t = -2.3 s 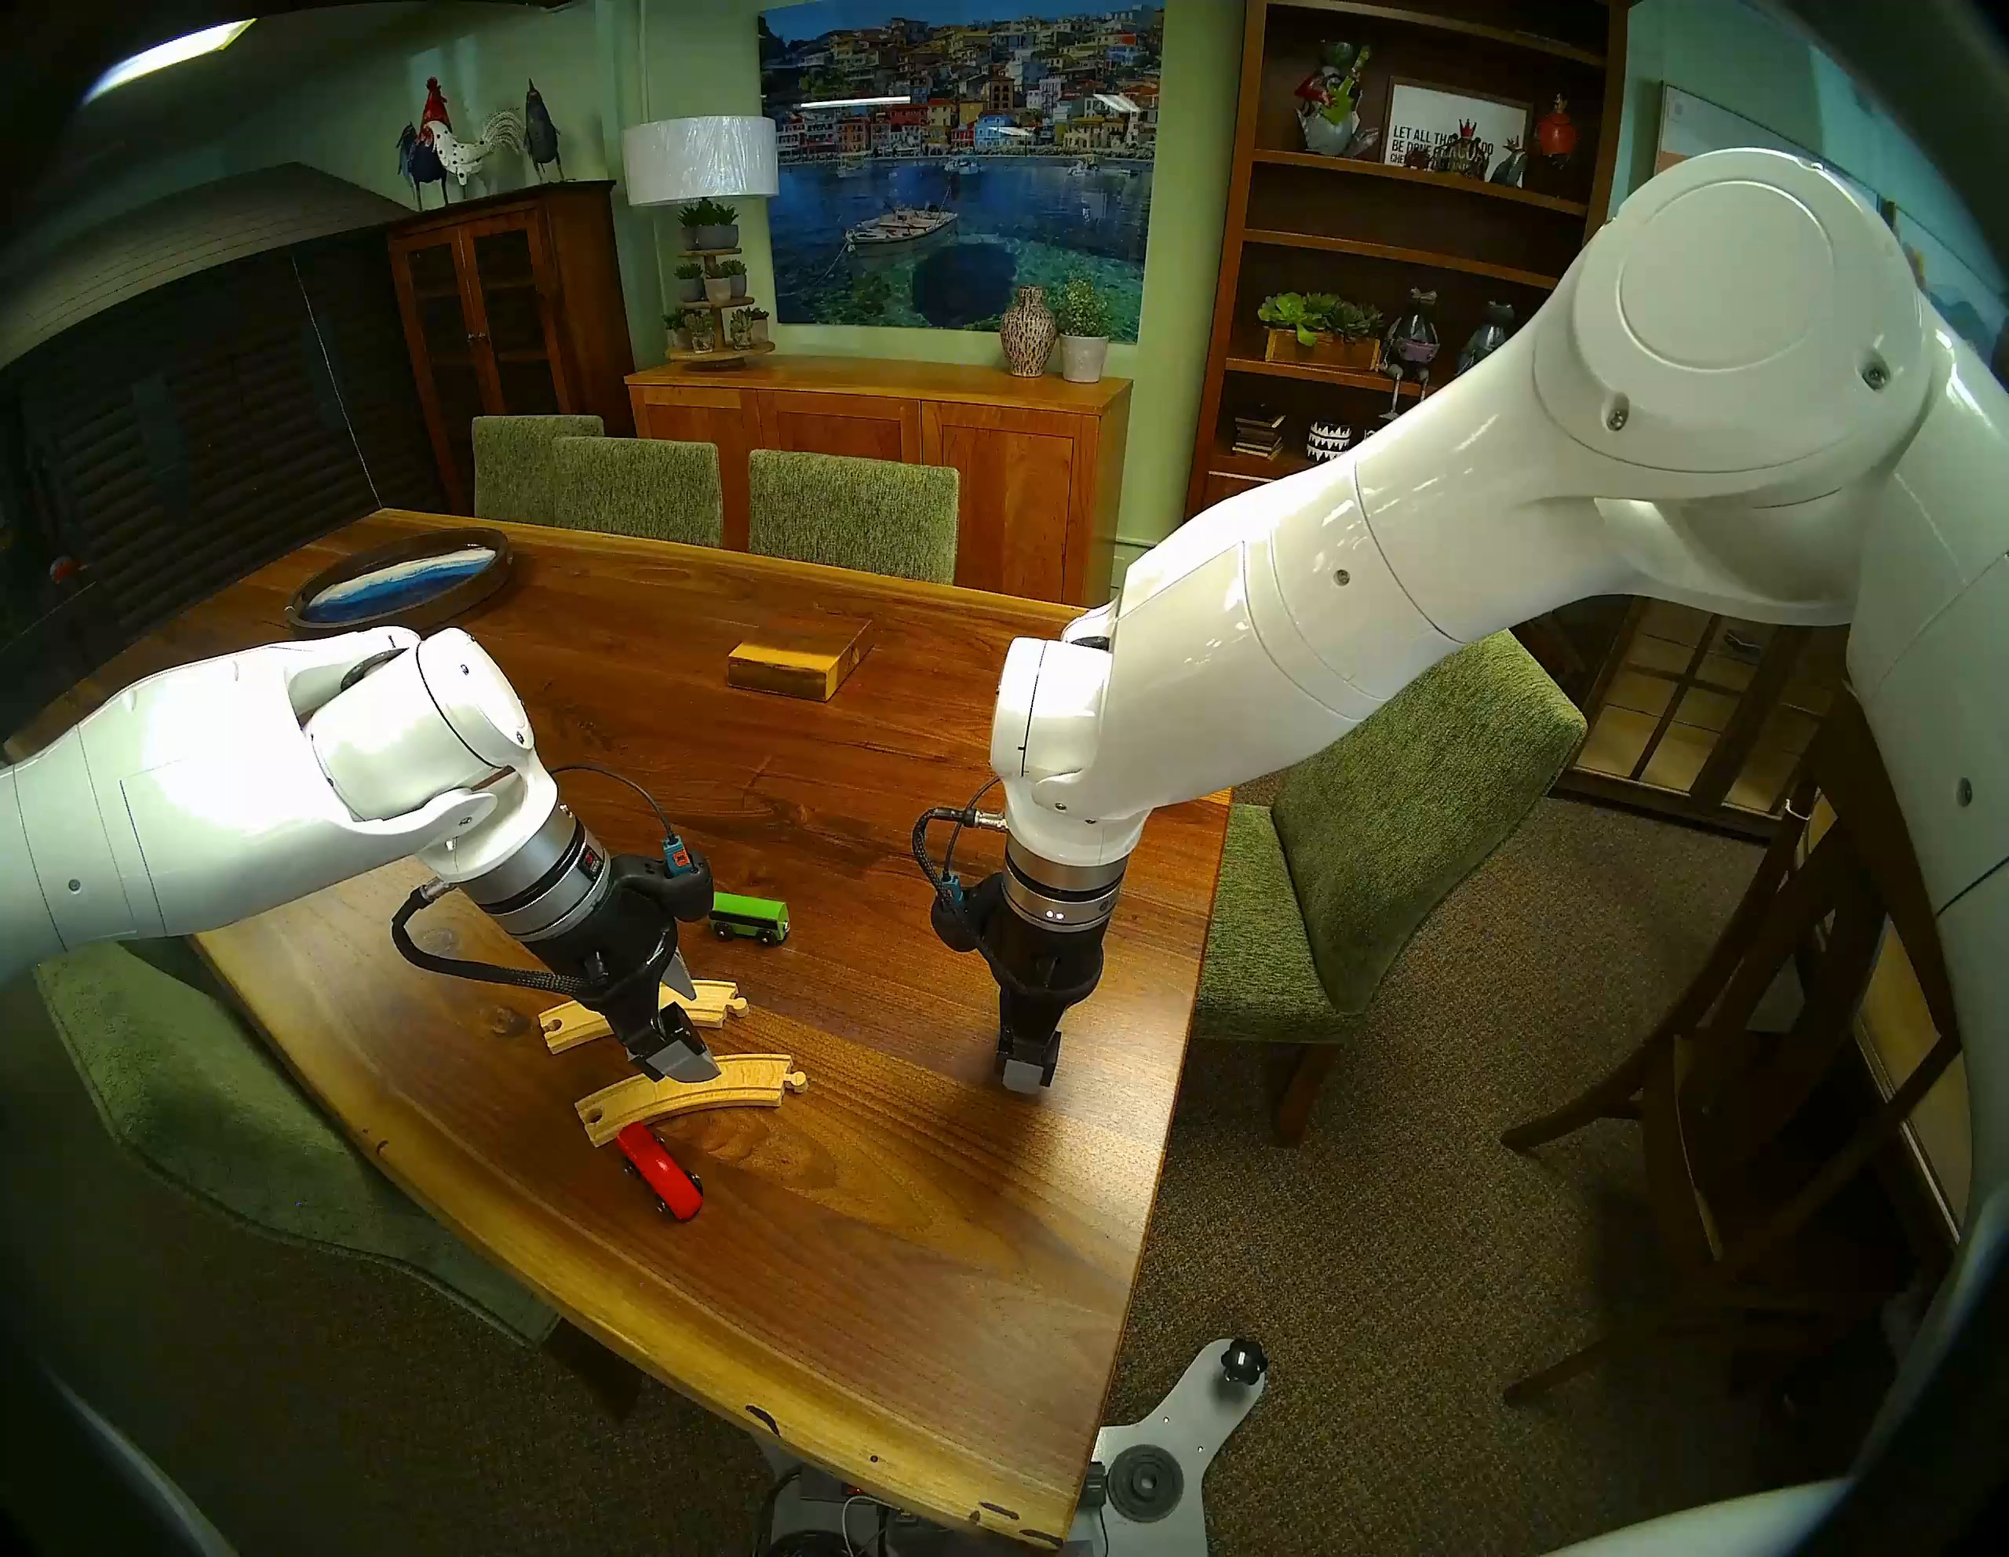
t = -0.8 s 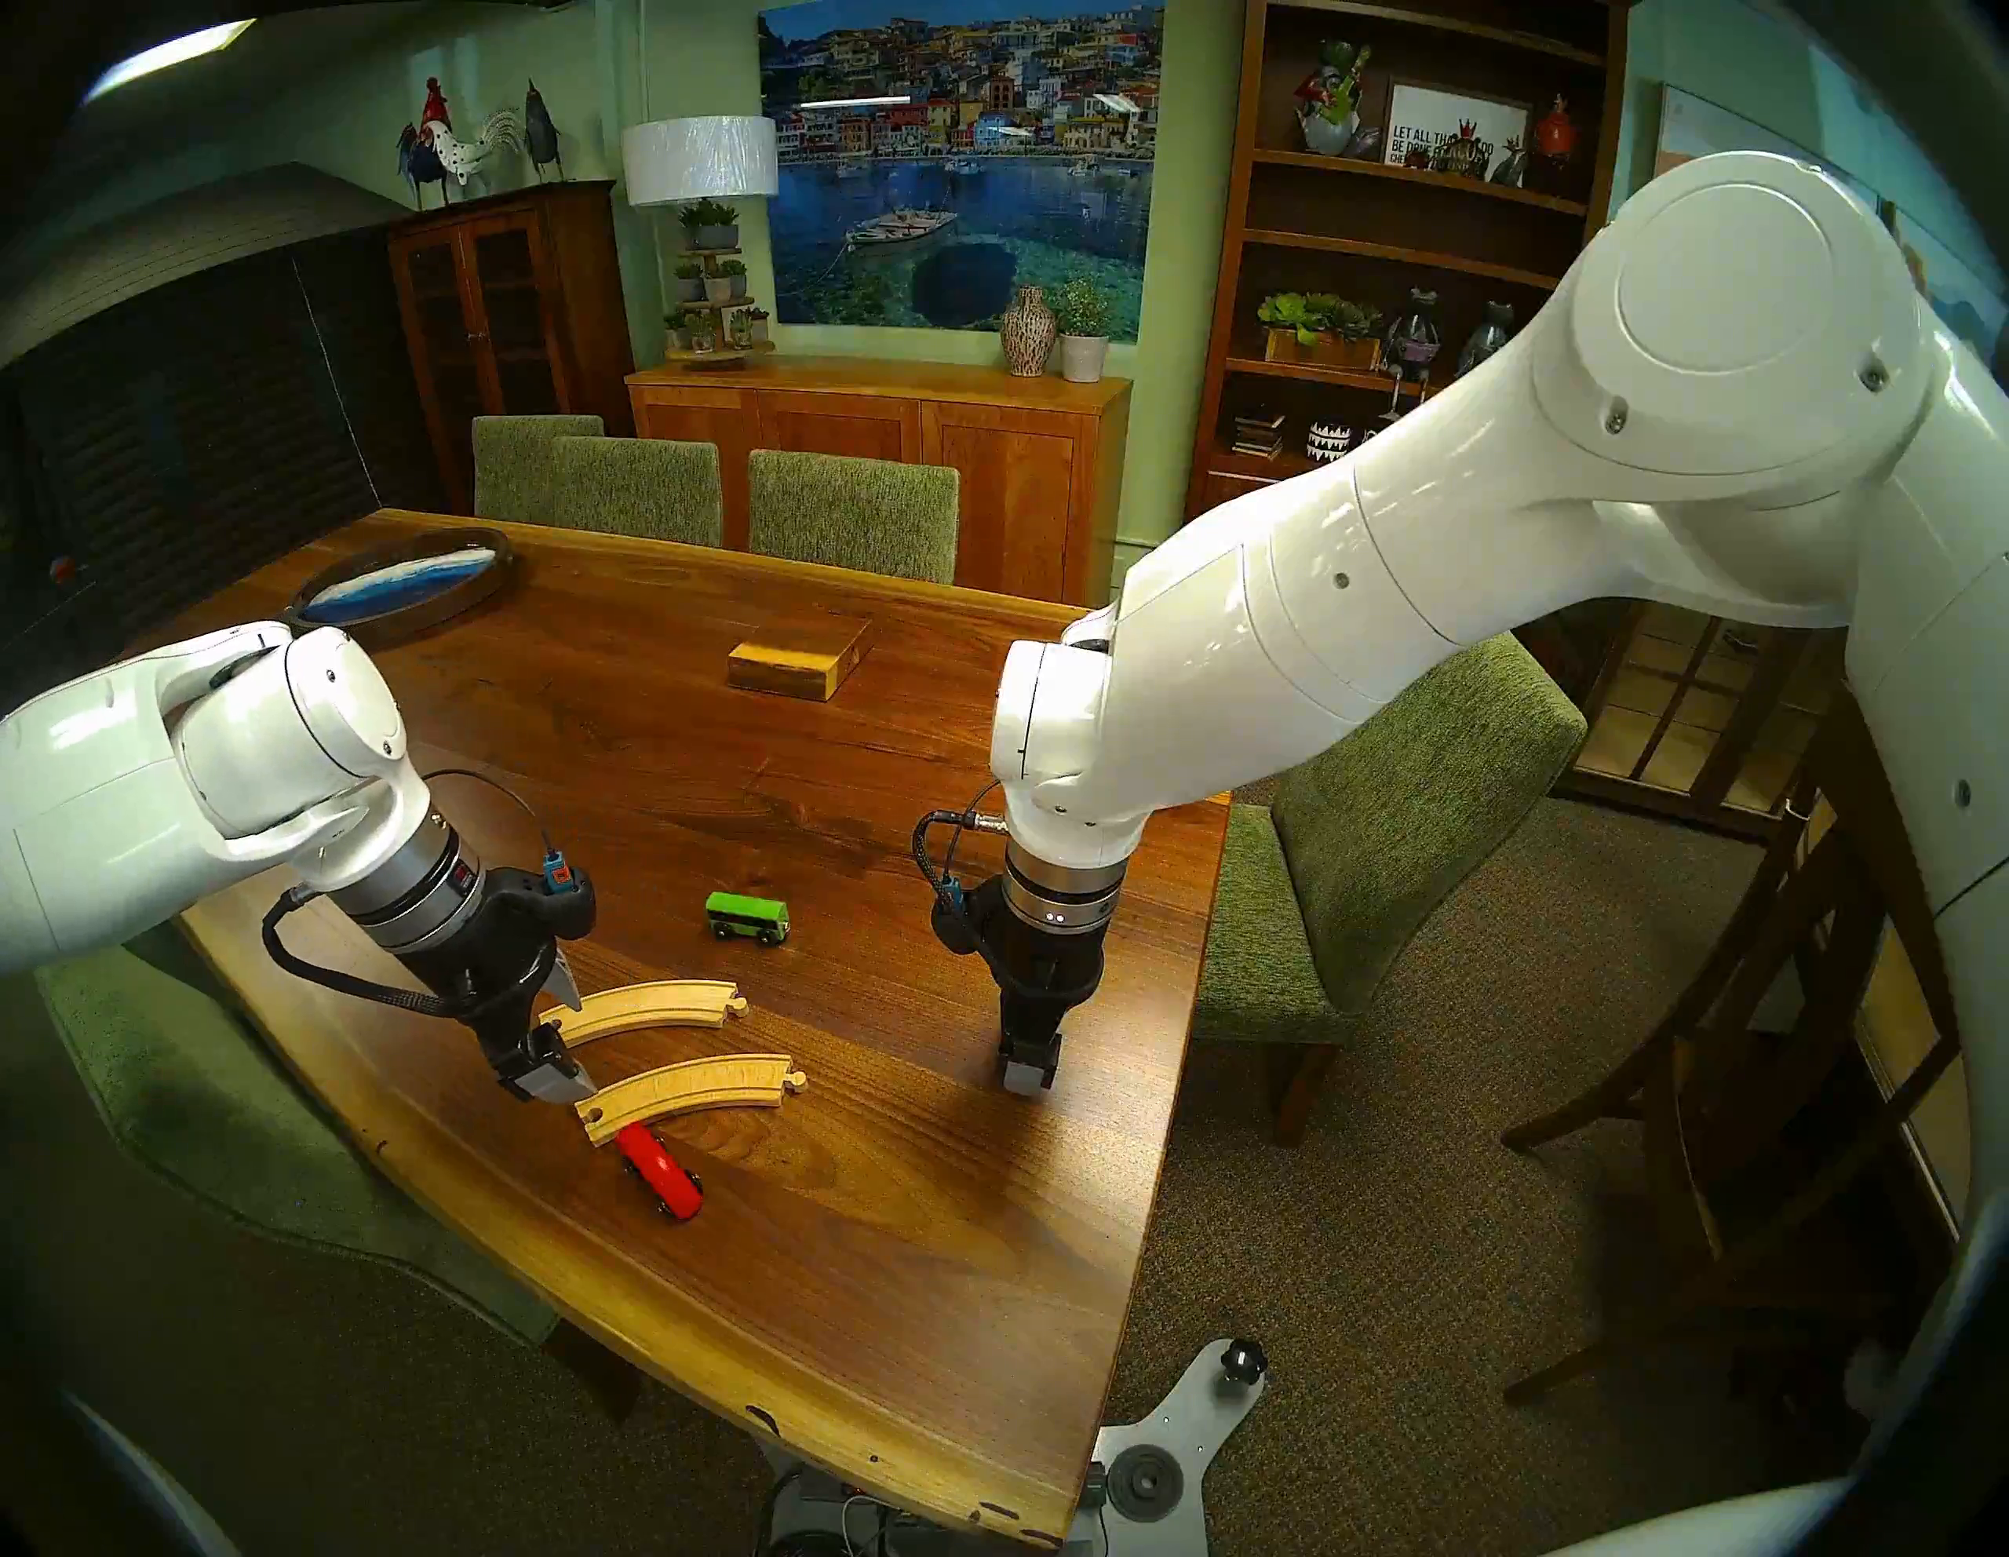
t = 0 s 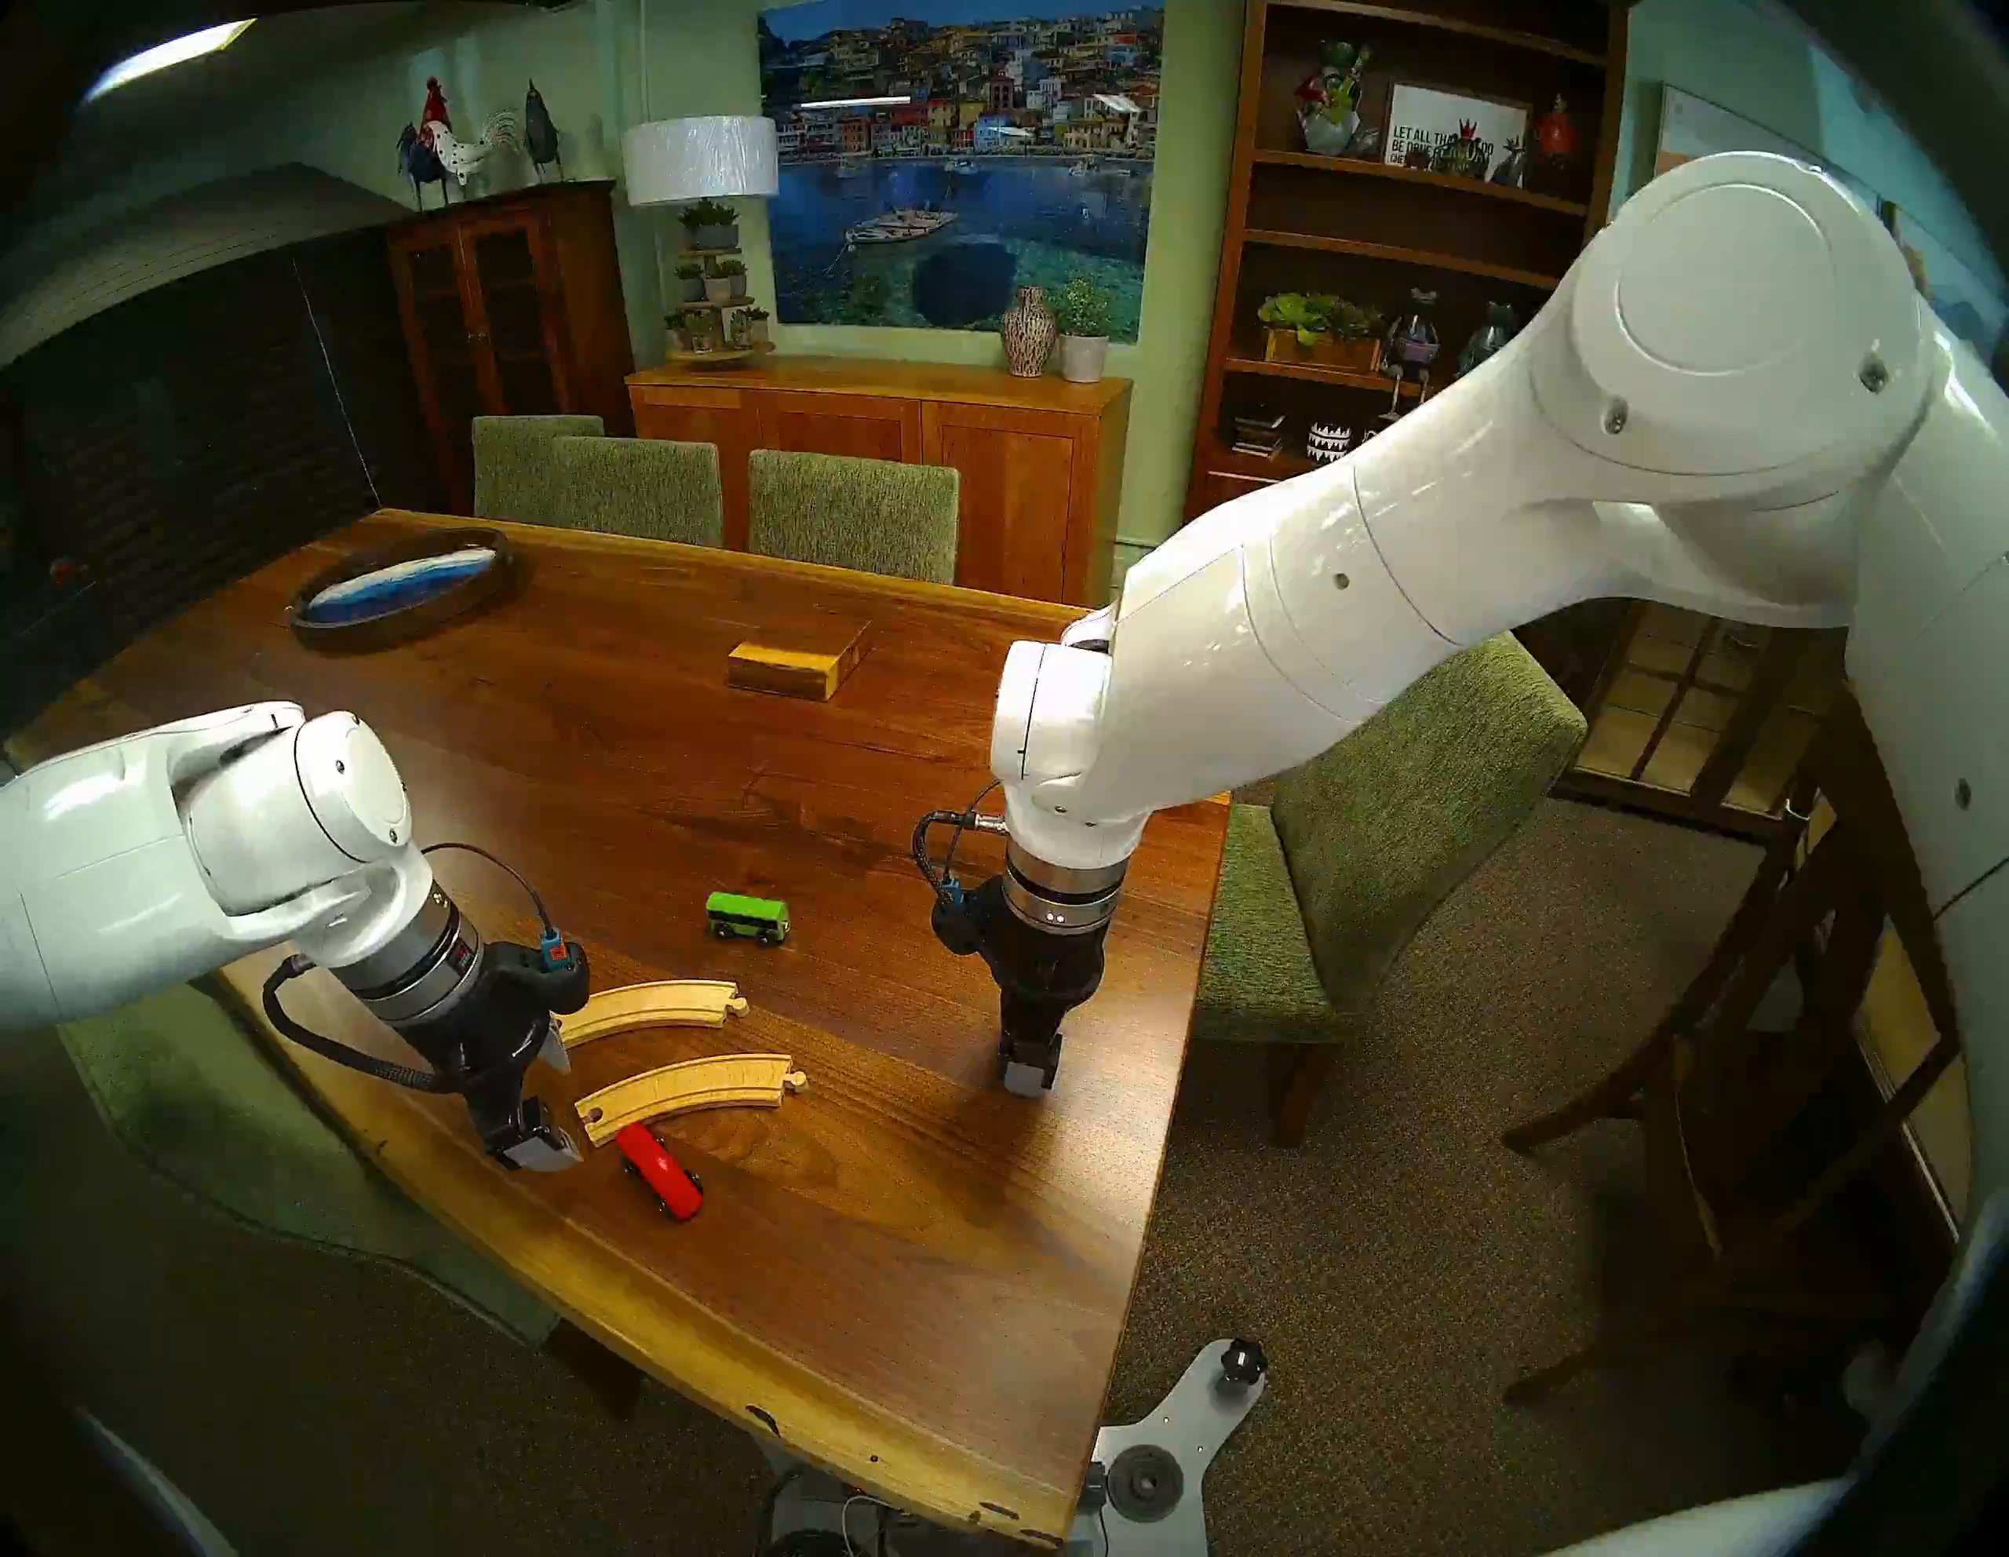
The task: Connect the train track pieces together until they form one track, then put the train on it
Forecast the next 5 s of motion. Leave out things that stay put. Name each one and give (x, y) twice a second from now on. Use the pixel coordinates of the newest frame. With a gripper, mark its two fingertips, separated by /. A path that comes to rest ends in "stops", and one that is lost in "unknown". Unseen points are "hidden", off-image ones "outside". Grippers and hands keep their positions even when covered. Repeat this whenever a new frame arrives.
curved wooden track piece: (691, 1089) (691, 1089) (691, 1087) (694, 1082) (697, 1080) (700, 1071) (705, 1057) (717, 1040) (757, 1013) (792, 994) (807, 1004)
robot's left gripper: (545, 1044)/(552, 1132) (559, 1042)/(572, 1129) (566, 1037)/(581, 1121) (578, 1039)/(593, 1123) (585, 1057)/(592, 1091) (588, 1059)/(593, 1079) (589, 1052)/(595, 1072) (603, 1026)/(608, 1046) (651, 982)/(654, 1004) (698, 961)/(697, 982) (719, 963)/(713, 984)

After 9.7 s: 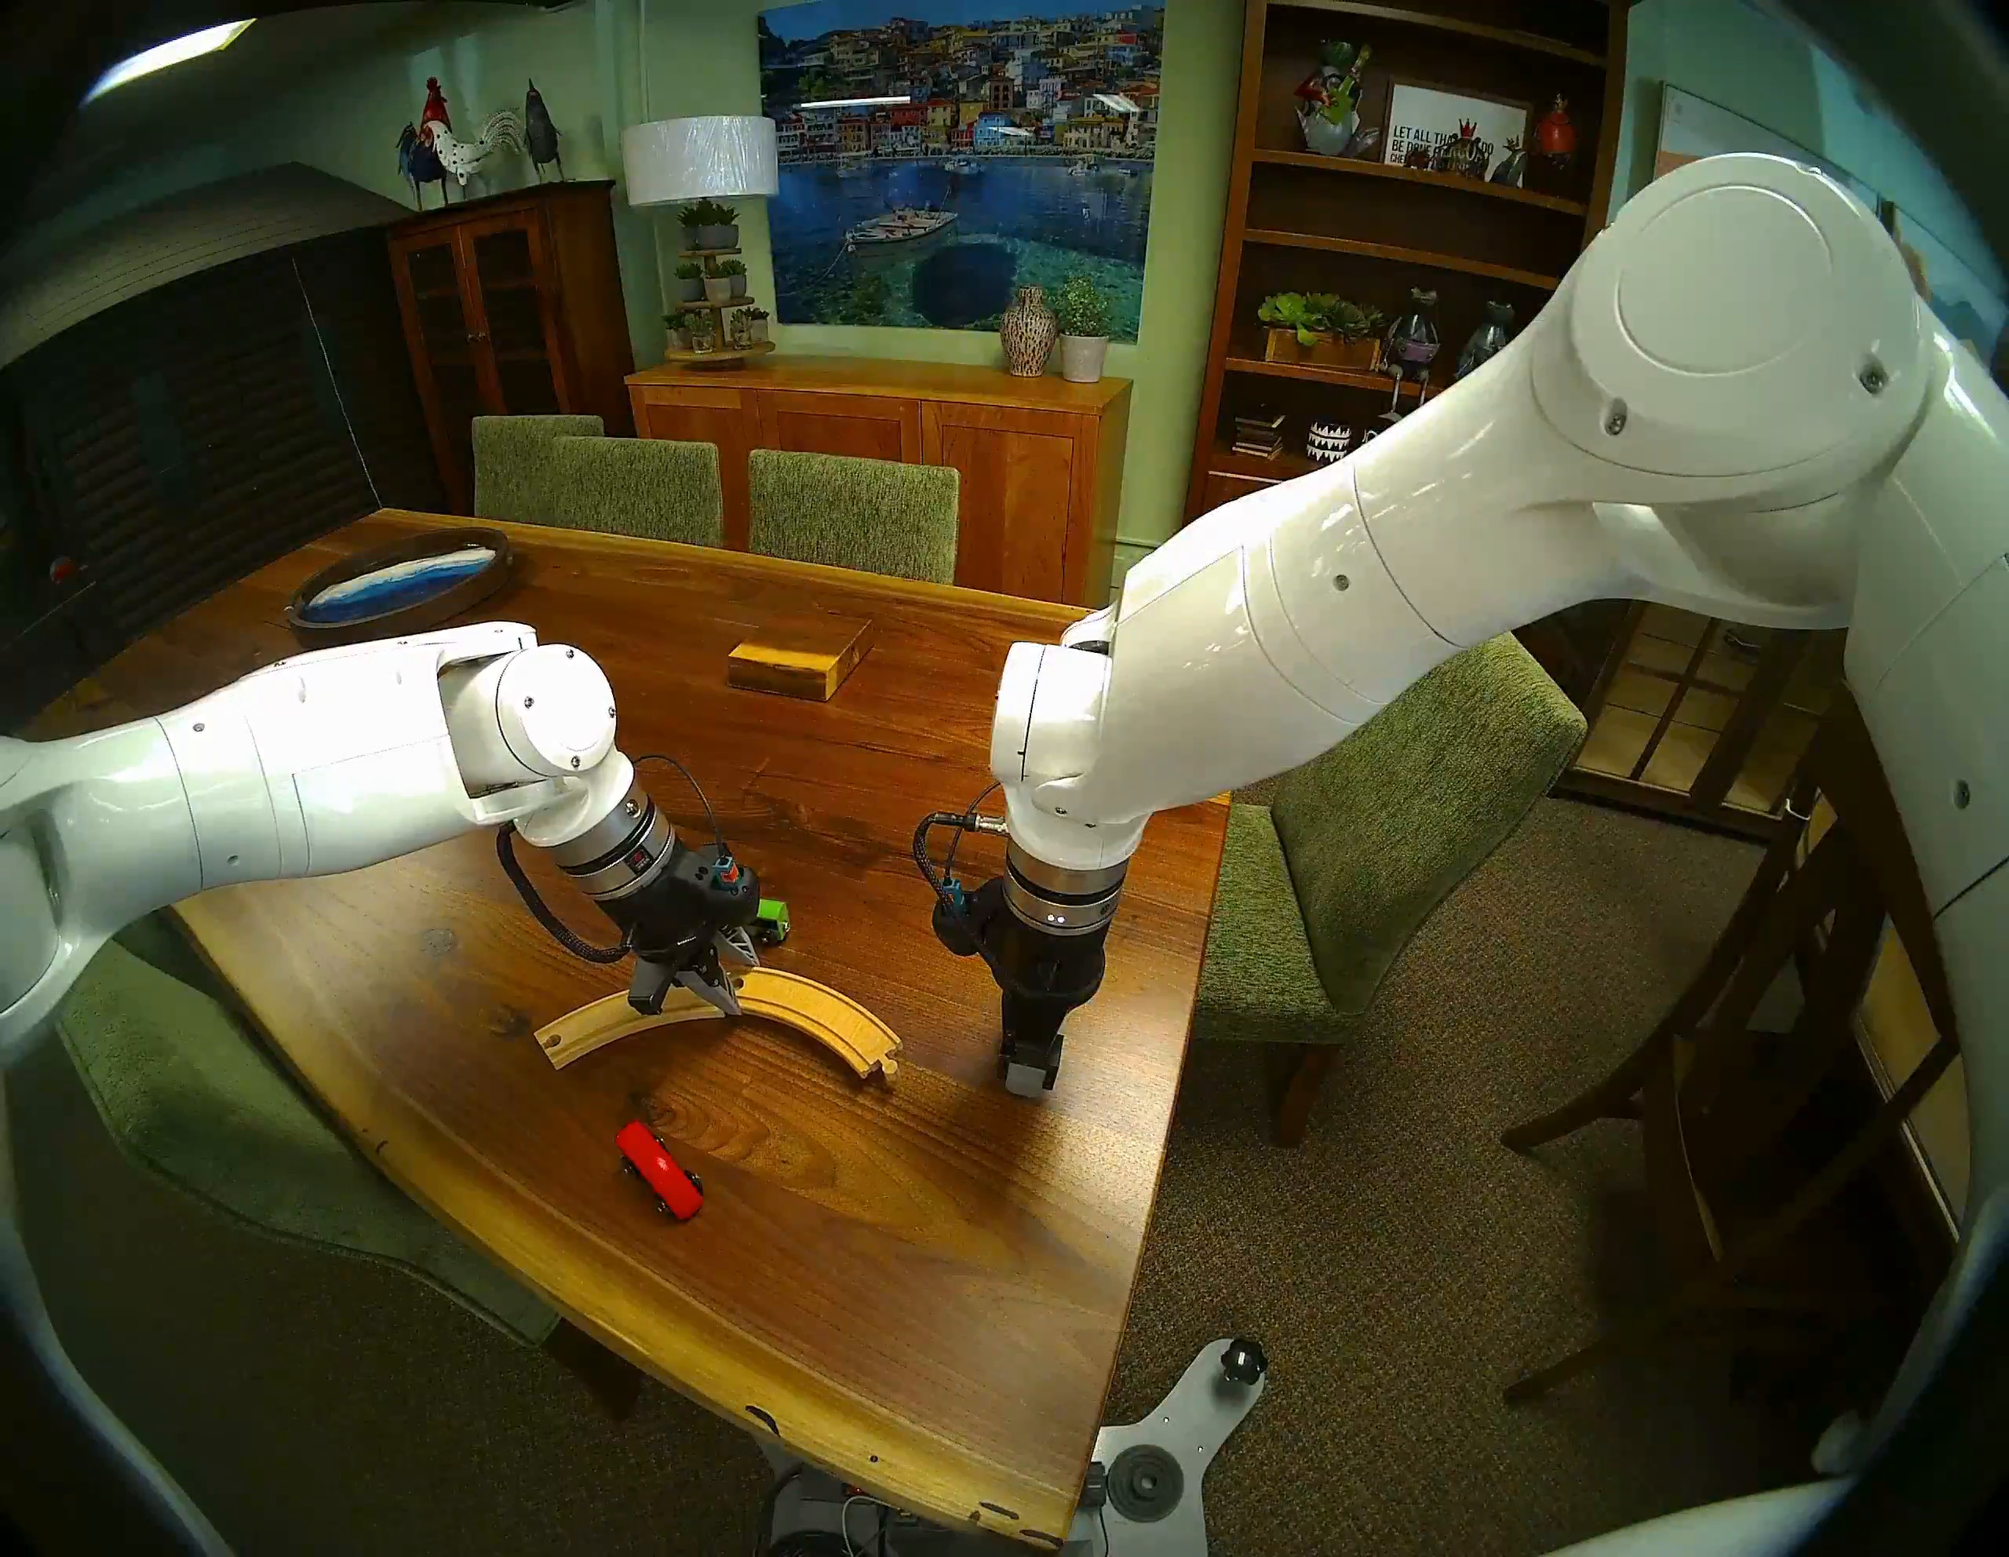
robot's left gripper: (730, 954)/(722, 975) (735, 952)/(727, 972) (734, 946)/(727, 966) (731, 942)/(725, 962) (732, 948)/(726, 968) (734, 941)/(729, 961) (739, 947)/(733, 967) (735, 951)/(730, 971) (734, 951)/(727, 970) (739, 956)/(730, 975) (753, 933)/(711, 1014)

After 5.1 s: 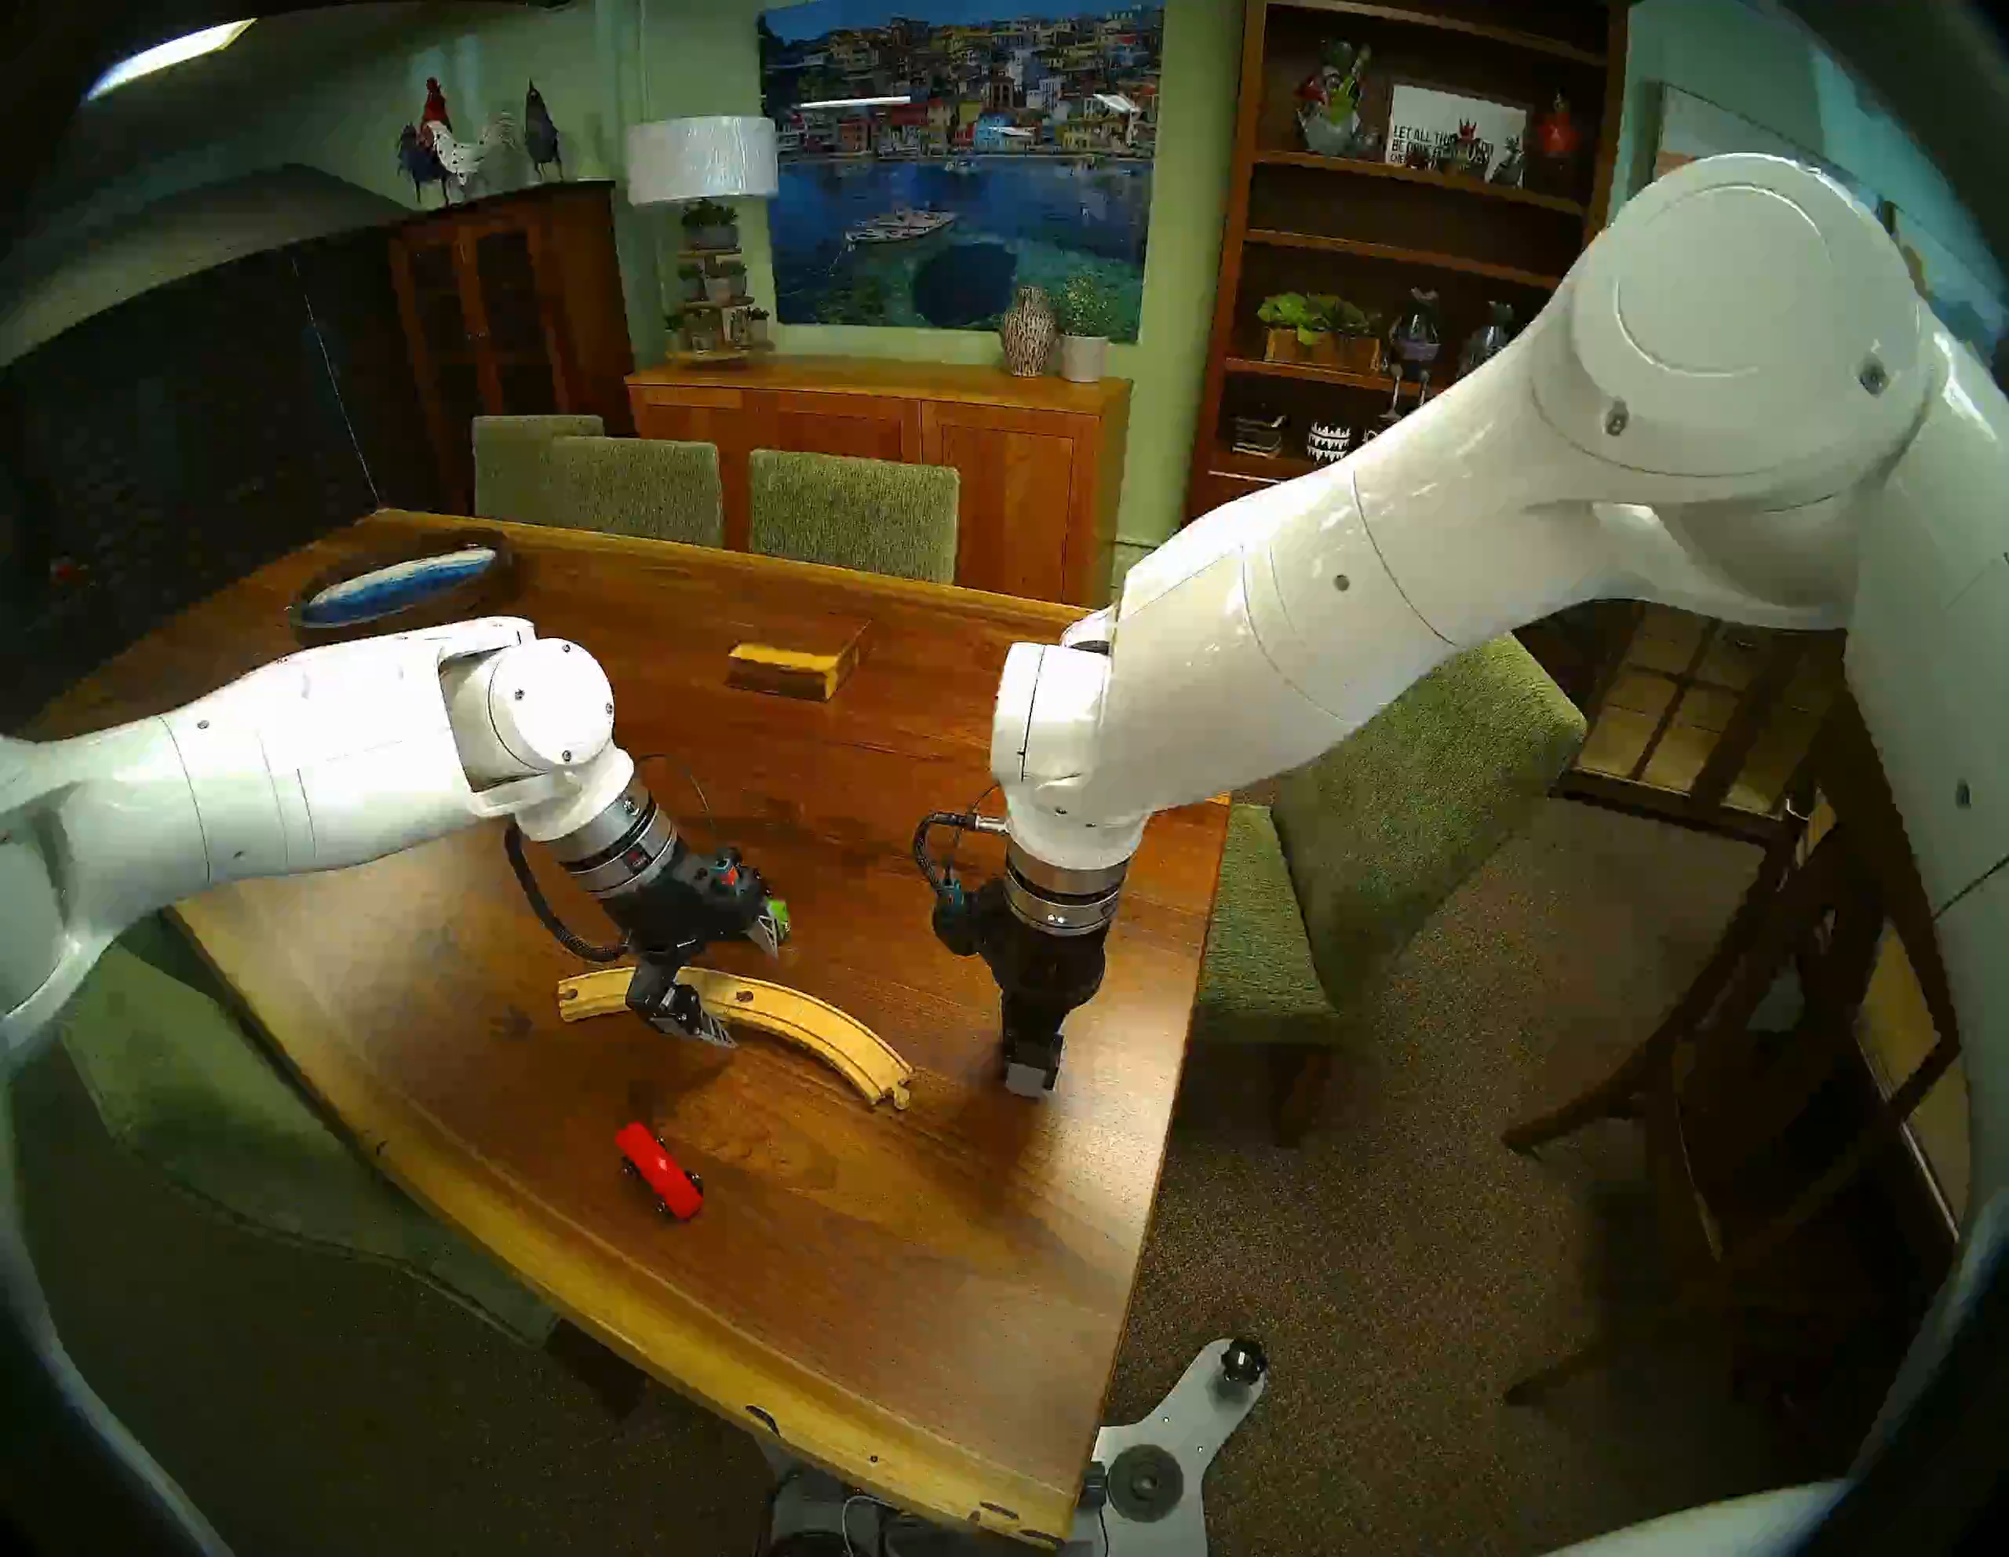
curved wooden track piece: (825, 1033) (825, 1033) (825, 1033) (825, 1033) (825, 1033) (828, 1035) (841, 1034) (855, 1032) stops
robot's left gripper: (752, 931)/(712, 1012) (739, 924)/(702, 1004) (642, 916)/(605, 994) (605, 913)/(578, 989) (594, 921)/(572, 997) (589, 943)/(583, 961) (600, 955)/(597, 971) (607, 955)/(606, 970) (616, 962)/(615, 985) (617, 945)/(614, 1017) (615, 962)/(615, 979)

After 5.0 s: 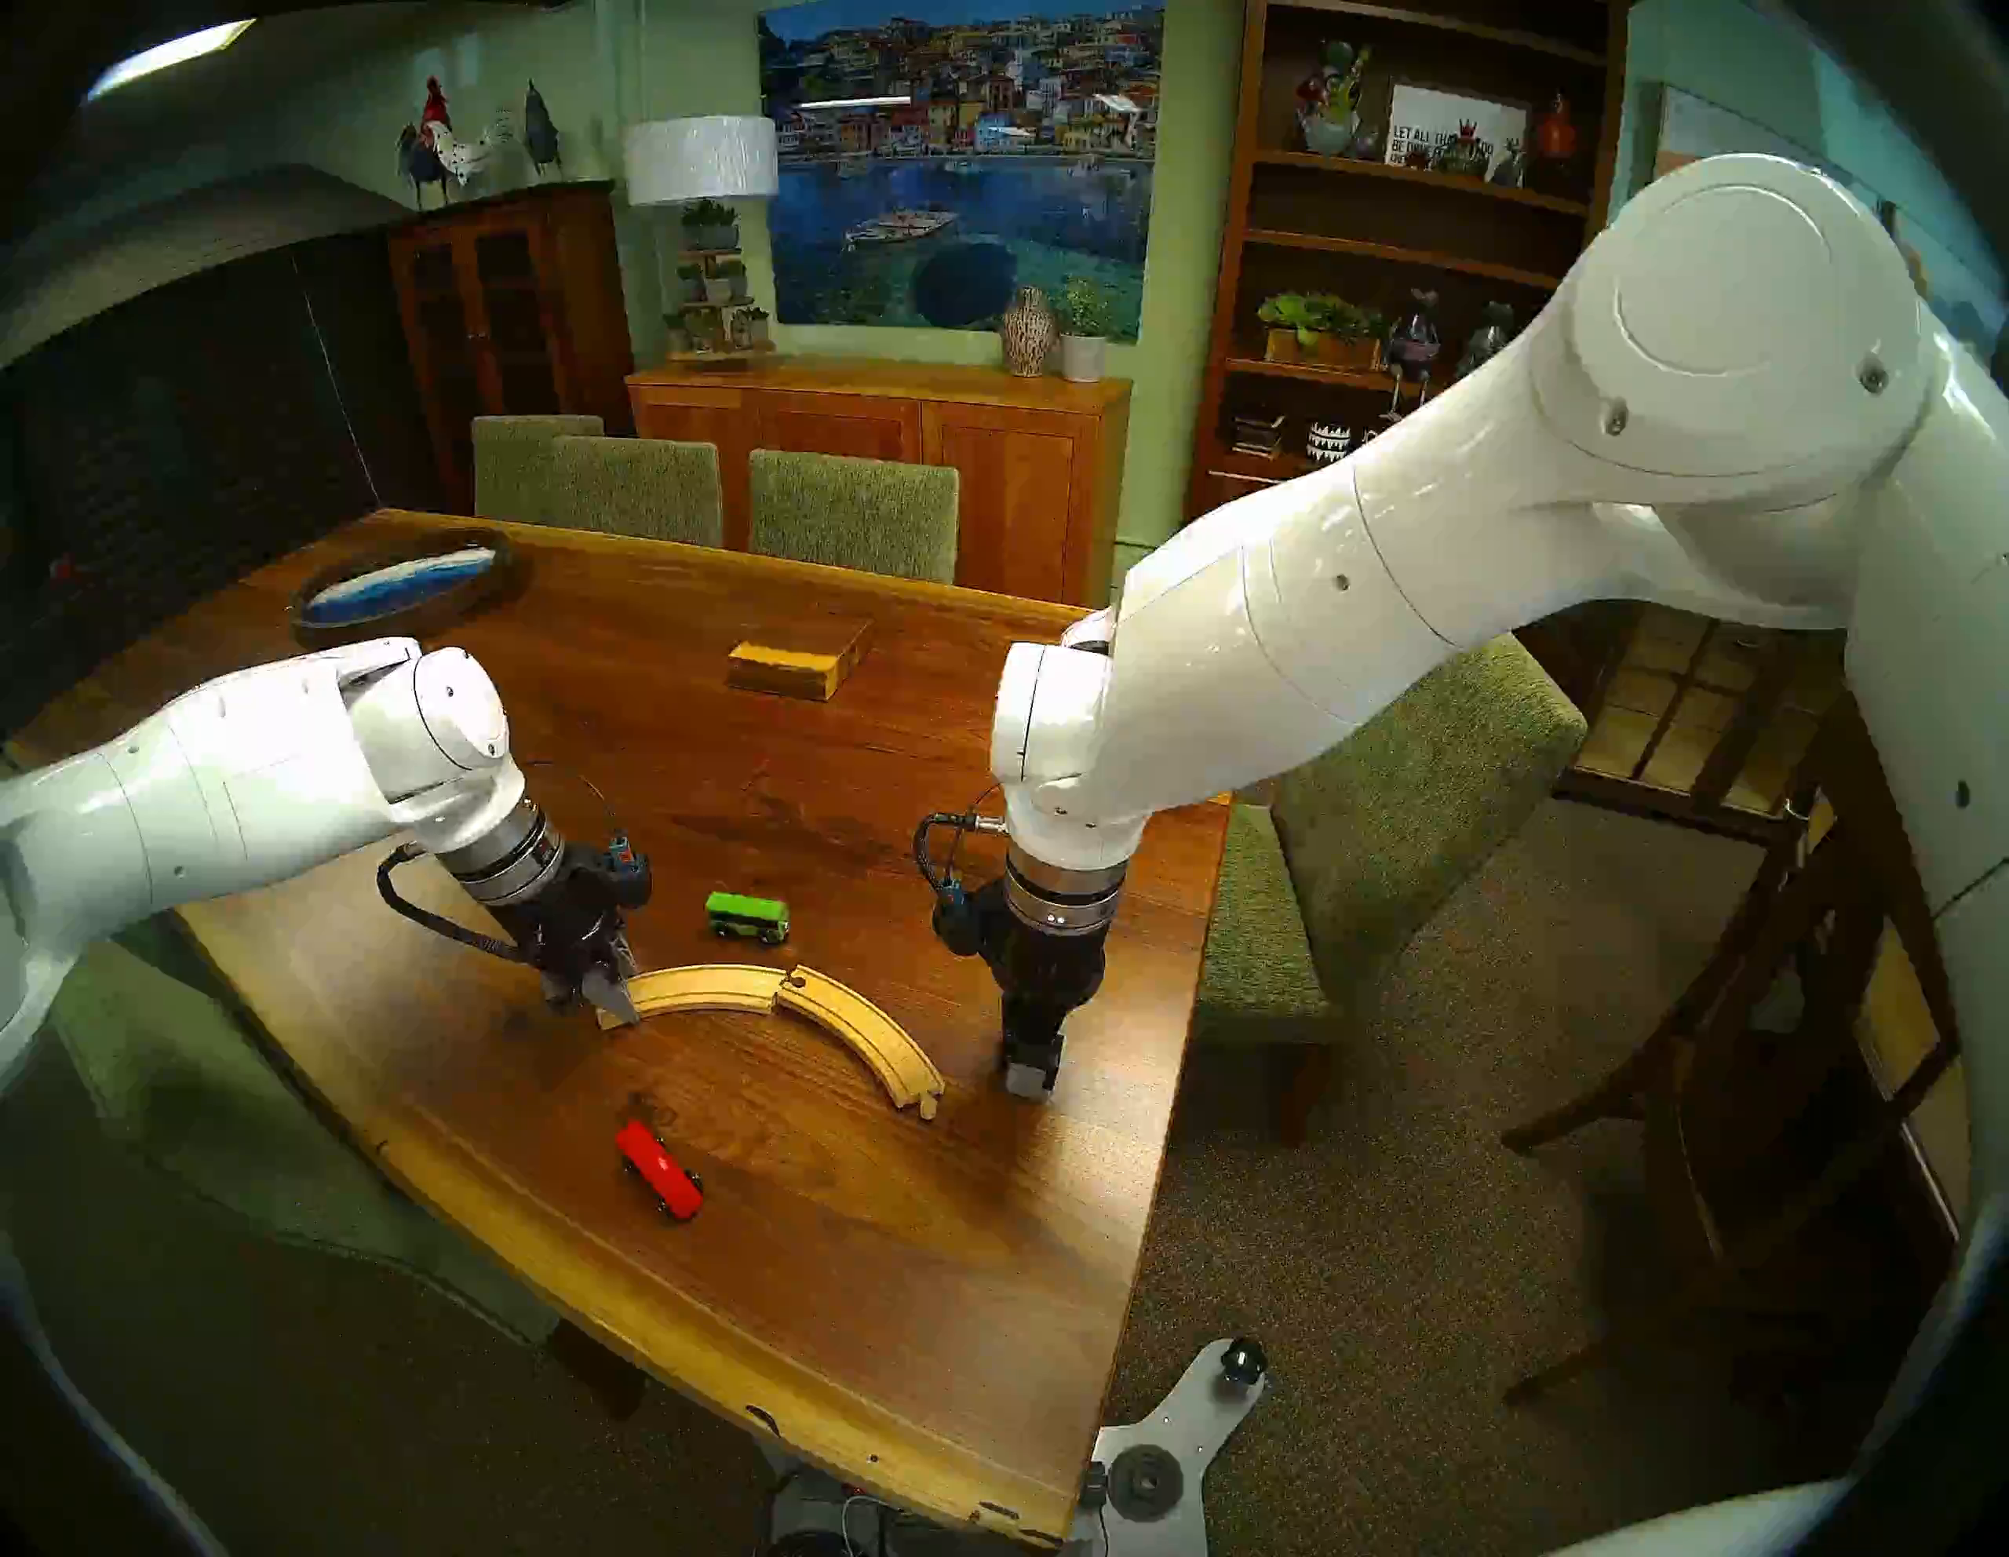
curved wooden track piece: (869, 1027) (866, 1027) (866, 1027) (866, 1027) (866, 1027) (867, 1025) (868, 1020) (871, 1019) (881, 1026) (884, 1010) (882, 977)
robot's right gripper: (1046, 975)/(1031, 1060) (1046, 975)/(1031, 1060) (1042, 975)/(1021, 1058) (991, 947)/(949, 1026) (956, 961)/(904, 1038) (940, 983)/(890, 1053) (937, 993)/(887, 1060) (931, 988)/(881, 1055) (928, 1015)/(915, 1033) (941, 991)/(930, 1005) (932, 959)/(920, 972)

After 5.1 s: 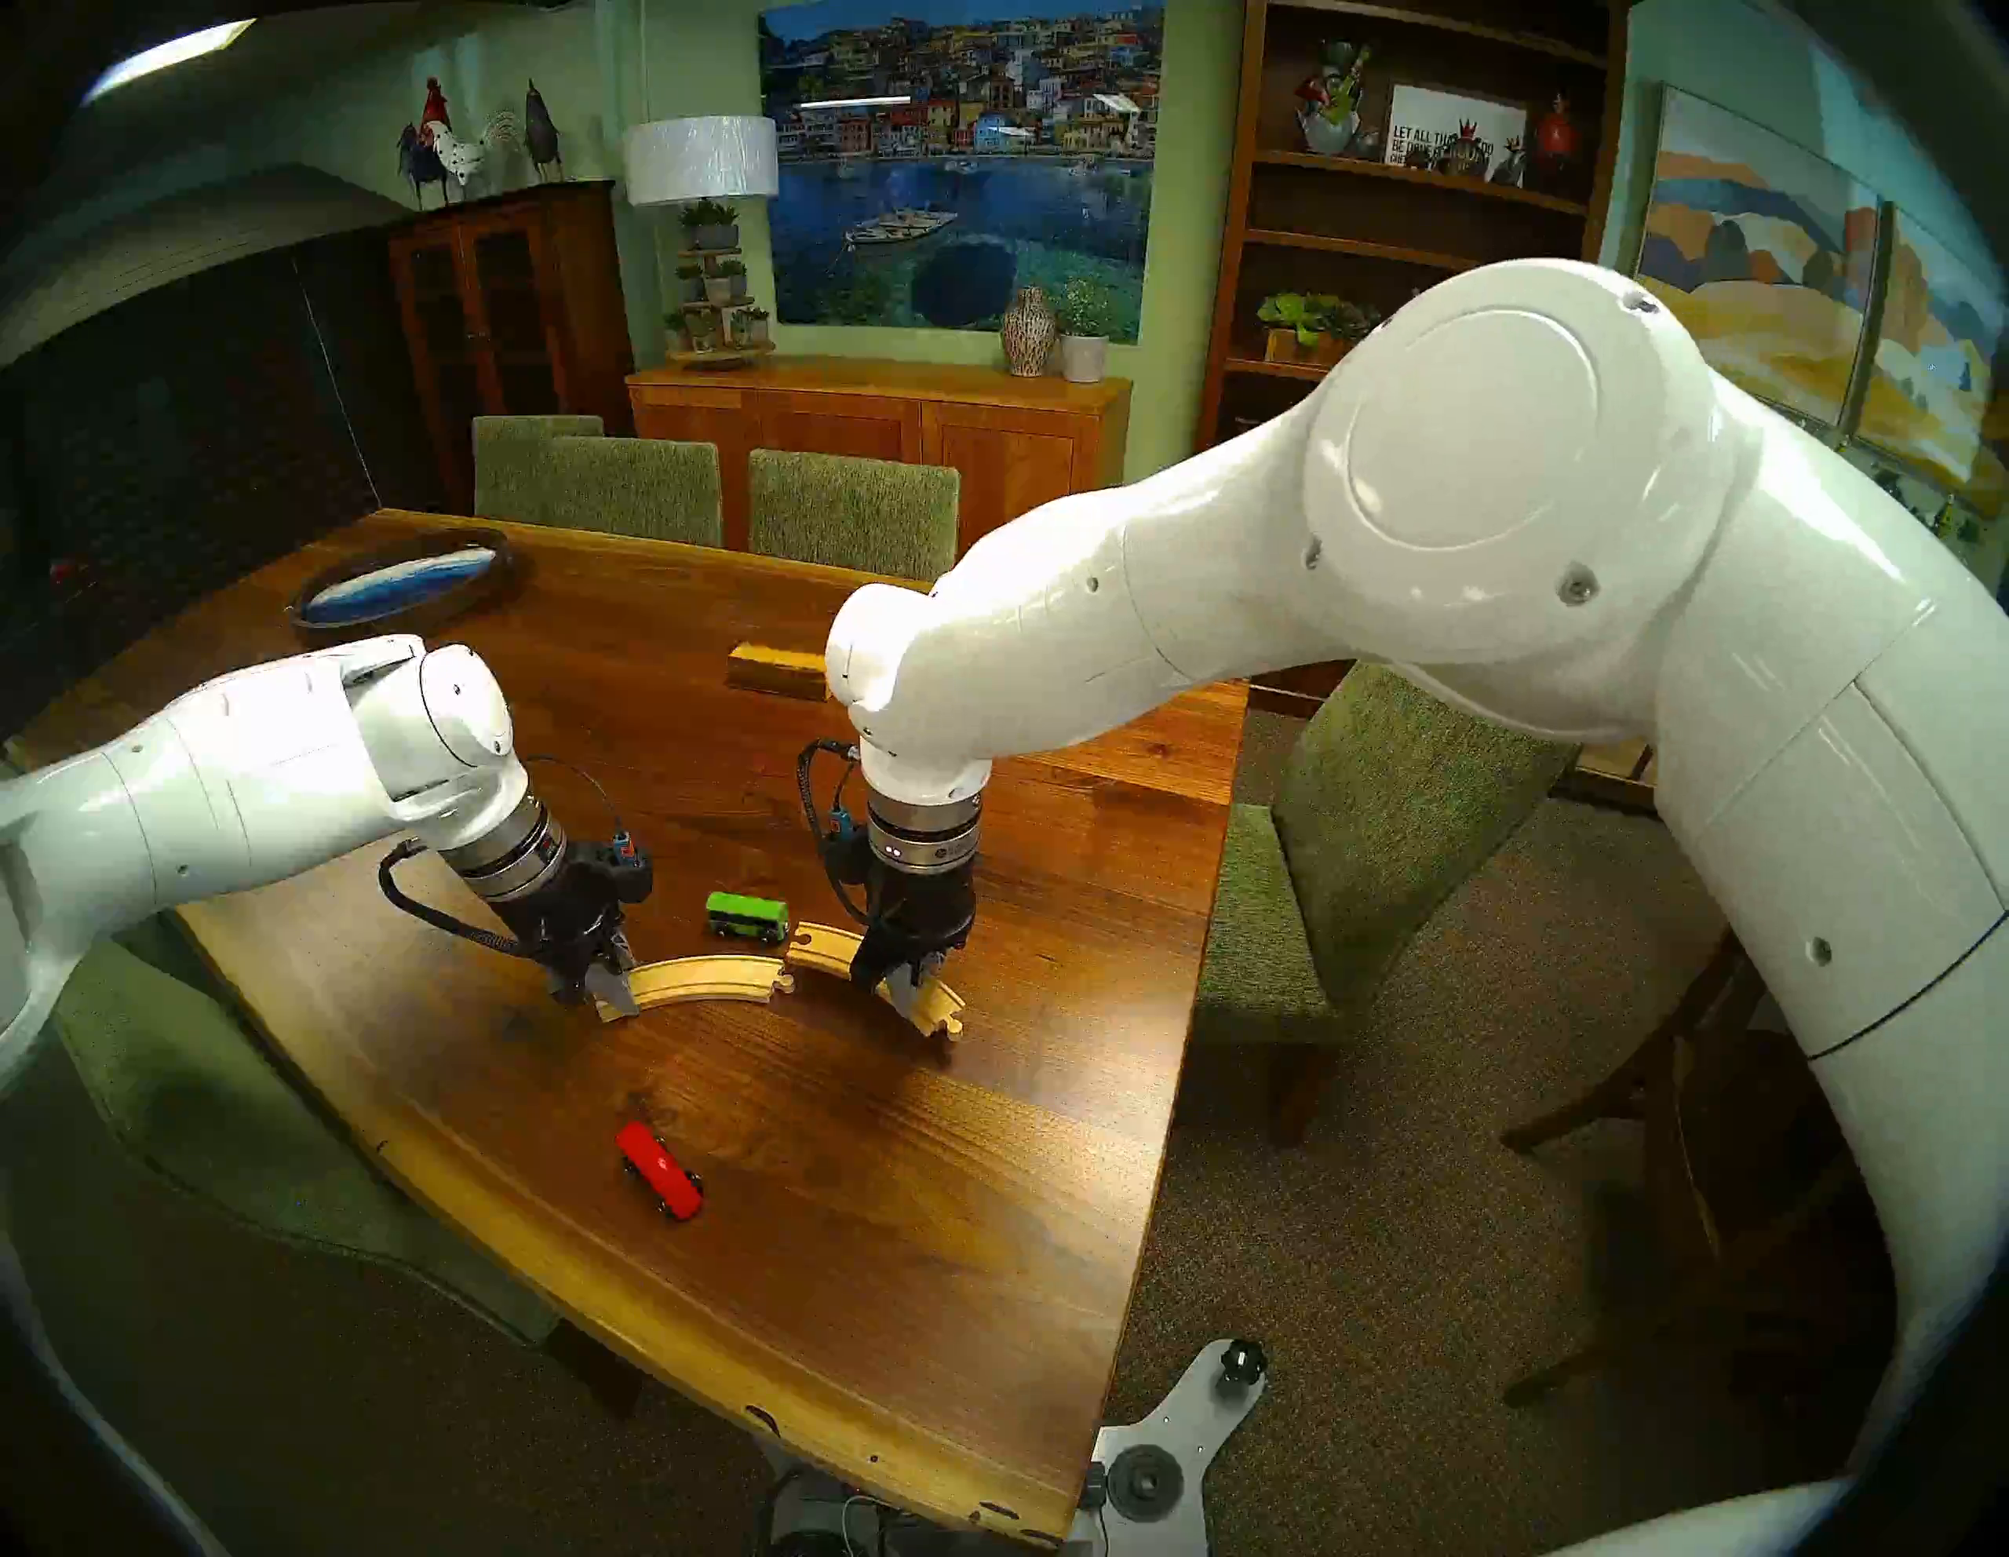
curved wooden track piece: (882, 970) (873, 992) (869, 998) stops
robot's right gripper: (926, 959)/(915, 972) (915, 982)/(905, 996) (909, 990)/(898, 1004) (904, 991)/(892, 1004) (905, 999)/(893, 1012) (919, 989)/(905, 1003) (947, 987)/(887, 1051) (954, 921)/(900, 990) (946, 929)/(901, 1002) (948, 909)/(906, 982) (948, 900)/(905, 974)

